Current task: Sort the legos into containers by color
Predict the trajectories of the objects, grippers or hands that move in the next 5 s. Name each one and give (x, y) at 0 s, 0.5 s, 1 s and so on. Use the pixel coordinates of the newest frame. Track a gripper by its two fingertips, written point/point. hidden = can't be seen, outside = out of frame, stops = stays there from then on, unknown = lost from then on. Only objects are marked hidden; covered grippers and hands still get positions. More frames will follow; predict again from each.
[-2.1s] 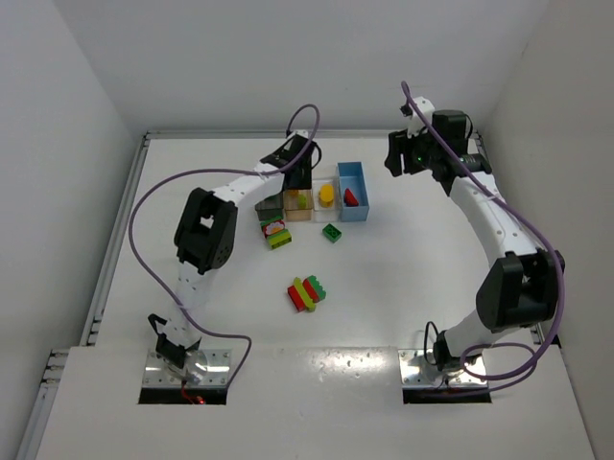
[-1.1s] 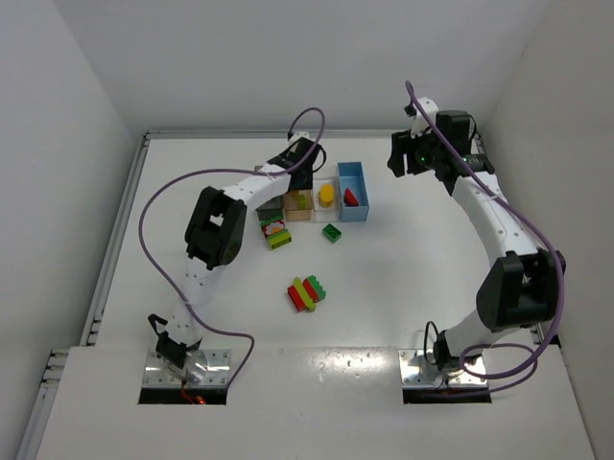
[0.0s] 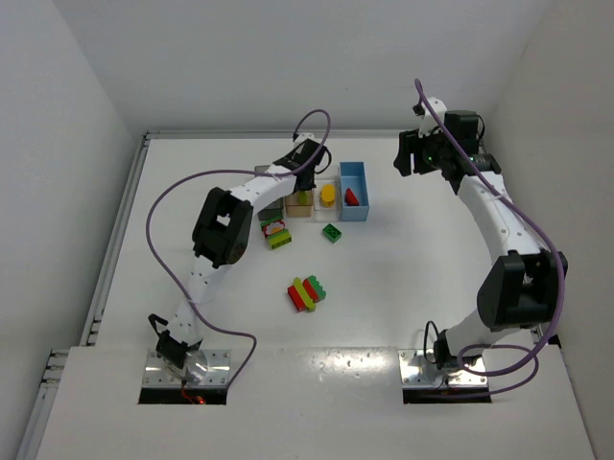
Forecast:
orange-yellow brick: hidden hidden (303, 184) (303, 183) hidden hidden hidden hidden (318, 160) (328, 182) (332, 197)
robot's left gripper: (299, 184)/(301, 184) (301, 178)/(308, 178) (301, 174)/(309, 174) (293, 174)/(305, 174) (294, 180)/(308, 180) (293, 183)/(307, 183) (297, 182)/(305, 183) (293, 177)/(302, 177) (306, 161)/(316, 162) (324, 191)/(333, 193) (319, 187)/(343, 191)
robot's right gripper: (396, 162)/(416, 157) (393, 165)/(413, 159) (392, 167)/(412, 161) (392, 167)/(412, 161) (392, 168)/(411, 163) (392, 168)/(411, 163) (392, 168)/(411, 163) (388, 169)/(408, 163) (385, 171)/(404, 165) (395, 173)/(415, 168) (398, 176)/(418, 170)

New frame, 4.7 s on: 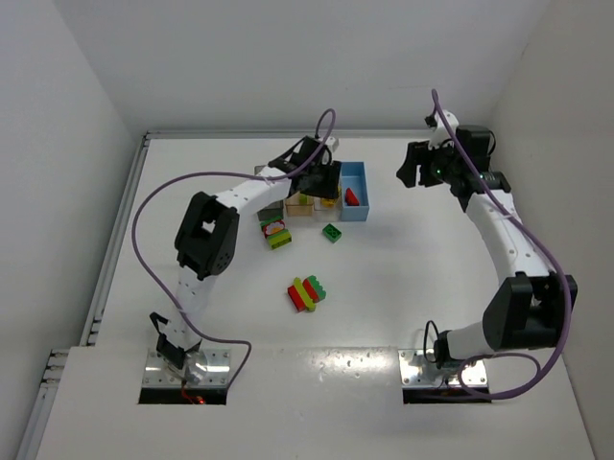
orange-yellow brick: (334, 192) (330, 202) (327, 208) (327, 208) (327, 208) hidden (327, 208) stops
small square green brick: (332, 233) (332, 233) (332, 233) (332, 233) (330, 233) (315, 219) (283, 183) (272, 189) (272, 206) hidden hidden
robot's left gripper: (322, 192)/(338, 195) (311, 166)/(337, 168) (220, 115)/(251, 111) (209, 133)/(240, 129) (209, 133)/(240, 129) (199, 144)/(230, 136) (192, 173)/(217, 161) (196, 175)/(221, 165) (211, 179)/(238, 177) (260, 227)/(272, 233) (269, 232)/(285, 233)
robot's right gripper: (398, 173)/(419, 169) (379, 204)/(394, 194) (340, 249)/(348, 240) (332, 242)/(344, 230) (331, 241)/(342, 231) (322, 238)/(326, 232) (276, 165)/(281, 159) (272, 196)/(278, 190) (272, 206)/(286, 191) (348, 193)/(369, 178) (366, 200)/(388, 187)

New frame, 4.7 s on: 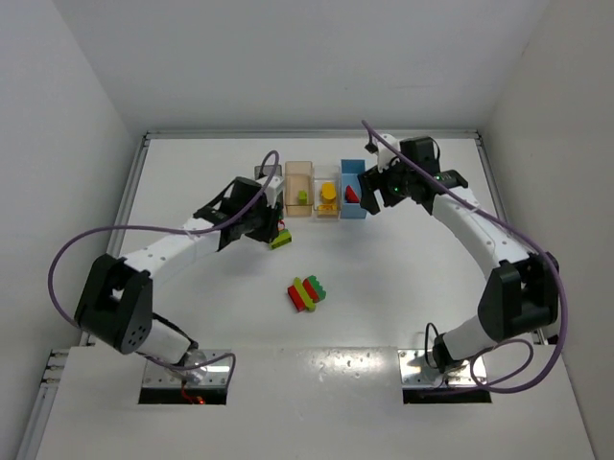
flat green brick: hidden hidden hidden hidden hidden hidden (319, 242) (328, 232) (336, 222) (340, 222) (341, 214)
rounded red brick with flower print: (273, 228) hidden hidden hidden hidden hidden (314, 250) (322, 239) (330, 228) (333, 228) (321, 245)
lime rectangular brick: (280, 241) (280, 241) (280, 241) (280, 241) (280, 242) (280, 249) hidden (308, 243) (316, 235) (318, 236) (309, 250)
robot's left gripper: (269, 230)/(278, 233) (270, 223)/(293, 221) (267, 233)/(297, 227) (265, 235)/(295, 228) (266, 238)/(289, 232) (266, 242)/(287, 240) (292, 246)/(307, 261) (312, 231)/(323, 252) (317, 222)/(328, 244) (321, 222)/(332, 244) (311, 237)/(322, 259)
robot's right gripper: (361, 204)/(383, 190) (368, 205)/(390, 192) (370, 206)/(392, 194) (371, 207)/(393, 196) (368, 208)/(390, 197) (365, 209)/(385, 197) (350, 220)/(362, 211) (342, 222)/(347, 220) (339, 225)/(343, 225) (337, 224)/(338, 224) (339, 219)/(339, 220)

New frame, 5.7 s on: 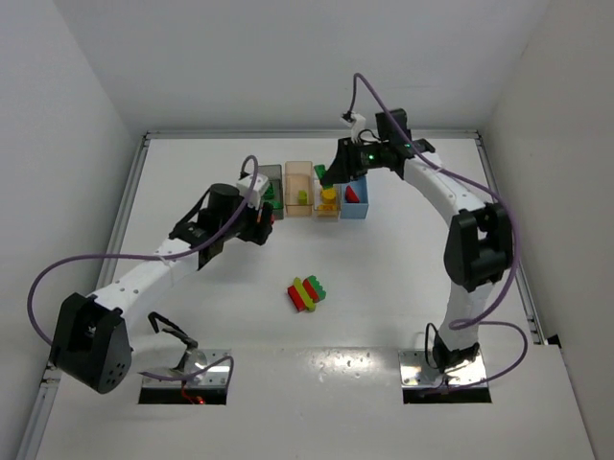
flat green brick: (322, 175) (288, 174) (276, 185) (266, 197) (264, 194) hidden hidden hidden hidden hidden hidden
rounded red brick with flower print: (268, 217) (248, 210) (245, 208) (243, 206) (265, 211) (280, 214) (289, 213) (295, 210) (335, 184) (358, 177) (352, 181)
lime rectangular brick: hidden hidden hidden hidden (266, 228) (274, 230) (279, 227) (282, 221) (280, 235) (283, 226) (288, 208)
robot's left gripper: (252, 219)/(272, 229) (232, 214)/(254, 219) (221, 210)/(243, 213) (227, 210)/(248, 215) (254, 212)/(269, 223) (268, 216)/(283, 230) (281, 207)/(295, 223) (285, 207)/(299, 224) (281, 225)/(294, 241) (280, 208)/(296, 222) (278, 199)/(296, 205)
robot's right gripper: (322, 181)/(326, 180) (289, 180)/(293, 178) (258, 195)/(263, 193) (259, 193)/(277, 187) (290, 177)/(299, 176) (297, 200)/(300, 204) (295, 203)/(299, 209) (294, 208)/(296, 210) (329, 185)/(333, 186) (358, 178)/(365, 177) (351, 183)/(370, 178)

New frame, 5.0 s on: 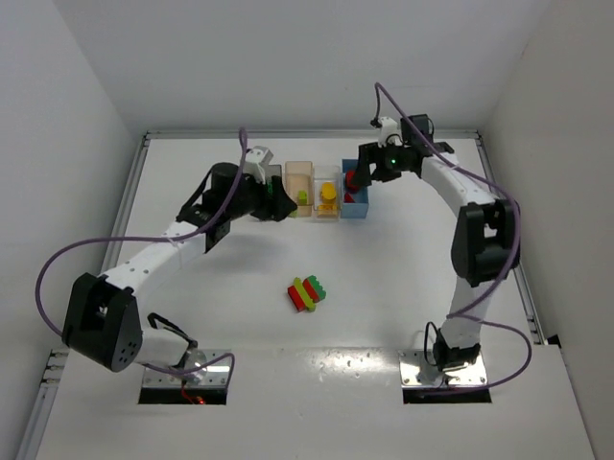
flat green brick: hidden (281, 196) (282, 177) (271, 180) (270, 179) (271, 181) (267, 183) (250, 174) (259, 185) (268, 189) (269, 189)
lime rectangular brick: (288, 208) (285, 199) (285, 180) (274, 182) (273, 180) (275, 184) (288, 190) (320, 192) (334, 190) (331, 179) (312, 159)
robot's left gripper: (278, 199)/(296, 205) (276, 195)/(292, 184) (274, 179)/(288, 164) (267, 180)/(279, 163) (267, 180)/(278, 162) (267, 182)/(279, 164) (276, 187)/(287, 171) (245, 175)/(258, 160) (252, 189)/(267, 176) (254, 185)/(276, 169) (244, 156)/(266, 143)
robot's right gripper: (351, 183)/(370, 178) (315, 195)/(332, 188) (292, 179)/(311, 184) (273, 176)/(288, 178) (267, 177)/(282, 178) (272, 176)/(278, 176) (285, 186)/(292, 184) (319, 192)/(326, 189) (335, 186)/(342, 184) (332, 177)/(339, 175) (308, 156)/(315, 155)

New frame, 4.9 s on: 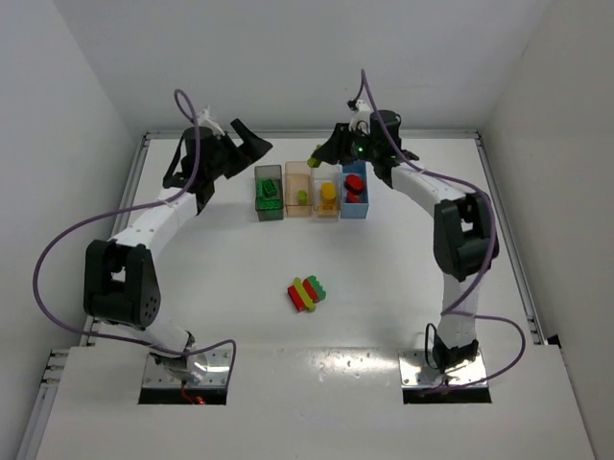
lime rectangular brick: (316, 157) (298, 171) (298, 189) stops
red, lime and green brick stack: (306, 293) (306, 293) (306, 293) (306, 293) (306, 293) (306, 293) (306, 293) (307, 293) (311, 289) (319, 274) (324, 263)
robot's left gripper: (248, 159)/(269, 145) (240, 162)/(265, 154) (252, 171)/(276, 175) (292, 242)/(312, 266) (296, 263)/(316, 288) (291, 276)/(307, 303) (288, 285)/(304, 312) (288, 288)/(304, 311) (295, 289)/(307, 307) (305, 257)/(317, 278) (305, 253)/(318, 275)
robot's right gripper: (314, 155)/(320, 154) (293, 166)/(301, 164) (298, 165)/(315, 160) (368, 198)/(387, 185) (394, 215)/(416, 204) (394, 220)/(416, 210) (393, 221)/(415, 210) (393, 221)/(414, 211) (395, 221)/(416, 211) (368, 233)/(379, 229) (344, 230)/(346, 228)

